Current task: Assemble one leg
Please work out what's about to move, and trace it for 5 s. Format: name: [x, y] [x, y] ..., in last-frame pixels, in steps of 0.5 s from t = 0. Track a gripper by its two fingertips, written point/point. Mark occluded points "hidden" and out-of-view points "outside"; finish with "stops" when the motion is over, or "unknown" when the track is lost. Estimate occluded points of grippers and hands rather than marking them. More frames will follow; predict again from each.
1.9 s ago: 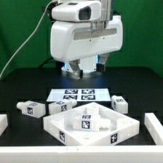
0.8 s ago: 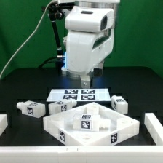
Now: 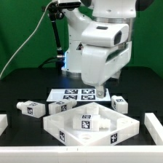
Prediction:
white square tabletop: [91, 125] [91, 125] [91, 125] [91, 125] [91, 125] [91, 125] [90, 125] [96, 128] [108, 129] [115, 130] [116, 130]
white tagged table leg: [90, 123] [90, 123] [90, 123] [90, 123] [90, 123] [90, 122] [89, 122] [96, 125] [104, 128] [109, 129] [110, 130]
gripper: [102, 96]/[113, 86] [97, 98]/[113, 90] [95, 109]/[110, 99] [99, 111]/[113, 102] [97, 119]/[112, 108] [101, 116]/[107, 111] [103, 114]/[104, 112] [94, 114]/[94, 113] [94, 115]/[94, 113] [100, 118]/[100, 117] [101, 117]/[101, 112]

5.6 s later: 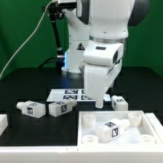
white tagged table leg: [120, 104] [120, 104] [120, 104] [120, 104] [120, 104] [120, 104] hidden hidden [121, 98] [121, 81] [120, 87]
gripper: [101, 106]/[108, 95] [99, 102]/[117, 95] [114, 102]/[139, 101] [112, 100]/[136, 100] [113, 103]/[136, 98] [112, 104]/[134, 99] [114, 110]/[135, 105] [118, 109]/[131, 106] [119, 95]/[128, 93] [119, 83]/[129, 80] [116, 84]/[126, 80]

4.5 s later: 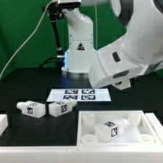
white tagged table leg: [121, 81] [120, 87] [121, 81] [121, 85] [130, 92] [139, 99] [143, 108] [147, 115] [149, 120] [150, 122] [151, 122]
gripper: [119, 83]/[129, 80] [116, 84]/[126, 80] [116, 75]/[128, 73] [115, 68]/[127, 66] [110, 66]/[123, 66] [138, 85]/[151, 84] [136, 89]/[149, 88] [140, 97]/[152, 96] [143, 103]/[155, 102] [143, 104]/[154, 103] [141, 91]/outside

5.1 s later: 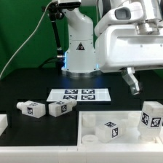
gripper: [141, 93]/outside [146, 97]/outside [132, 98]/[161, 93] [138, 110]/outside [144, 118]/outside [146, 116]/[159, 113] [146, 116]/[160, 114] [139, 116]/[154, 116] [137, 113]/[149, 117] [138, 113]/[149, 116] [128, 114]/[161, 117]

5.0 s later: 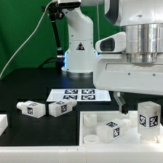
gripper: [128, 114]/[161, 117] [132, 115]/outside [134, 114]/outside [142, 113]/[156, 112] [141, 113]/[156, 113] [142, 112]/[154, 116] [141, 111]/[154, 118] [141, 110]/outside [136, 112]/outside [137, 114]/outside [142, 114]/[158, 112]

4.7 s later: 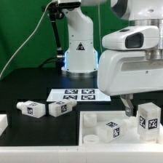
gripper: [136, 115]/outside [143, 114]/[156, 112] [141, 113]/[157, 114] [140, 113]/[154, 116] [137, 111]/[156, 117] [125, 110]/[161, 114] [128, 112]/[162, 112] [136, 113]/outside [137, 118]/outside [145, 117]/[158, 116] [144, 116]/[159, 117]

